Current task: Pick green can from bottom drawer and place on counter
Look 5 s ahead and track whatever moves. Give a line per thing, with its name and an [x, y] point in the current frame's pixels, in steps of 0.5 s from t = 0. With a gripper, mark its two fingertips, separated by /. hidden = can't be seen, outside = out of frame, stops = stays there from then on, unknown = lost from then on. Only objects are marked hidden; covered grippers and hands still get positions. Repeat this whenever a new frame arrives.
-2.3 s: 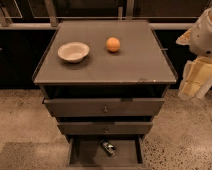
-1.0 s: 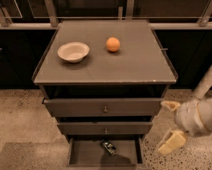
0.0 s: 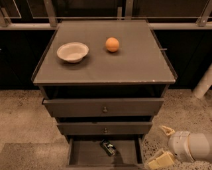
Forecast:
robot gripper: [146, 166]/[160, 126] [140, 165]/[157, 130] [134, 164]/[155, 133] [134, 165]/[155, 134] [132, 166]/[153, 136] [126, 166]/[145, 138] [122, 166]/[139, 140] [117, 167]/[135, 142] [113, 167]/[130, 144] [112, 168]/[130, 146] [109, 165]/[127, 144]

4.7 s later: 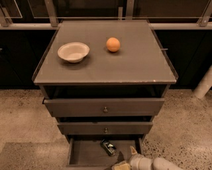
green can: [108, 147] [108, 147] [108, 147] [108, 147] [108, 147] [108, 147] [108, 147] [108, 147] [108, 146] [115, 150] [123, 159]
robot gripper: [112, 168]/[131, 146] [107, 163]/[125, 142] [105, 160]/[122, 140] [103, 158]/[121, 139] [101, 155]/[119, 137] [101, 152]/[114, 138] [102, 148]/[110, 139] [102, 147]/[109, 140] [103, 145]/[109, 139] [111, 148]/[116, 143] [119, 158]/[123, 151]

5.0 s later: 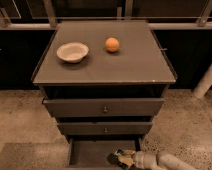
green can: [123, 159] [133, 153] [138, 145] [137, 144] [136, 142] [138, 123] [138, 116] [136, 108] [134, 94] [134, 74] [135, 52]
robot gripper: [119, 158]/[123, 151] [129, 152]/[133, 145] [134, 145]/[138, 138] [133, 144]/[137, 135] [132, 143]/[135, 132] [133, 126]/[137, 113] [133, 120]/[137, 107] [131, 113]/[133, 98] [127, 100]/[129, 84] [127, 80]/[128, 63] [128, 57]/[129, 41]

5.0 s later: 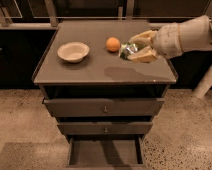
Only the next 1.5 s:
green can: [135, 52] [137, 47] [138, 45] [138, 45]
robot gripper: [128, 57]/[129, 41] [130, 50]/[132, 36] [130, 48]/[132, 34] [130, 48]/[132, 34]

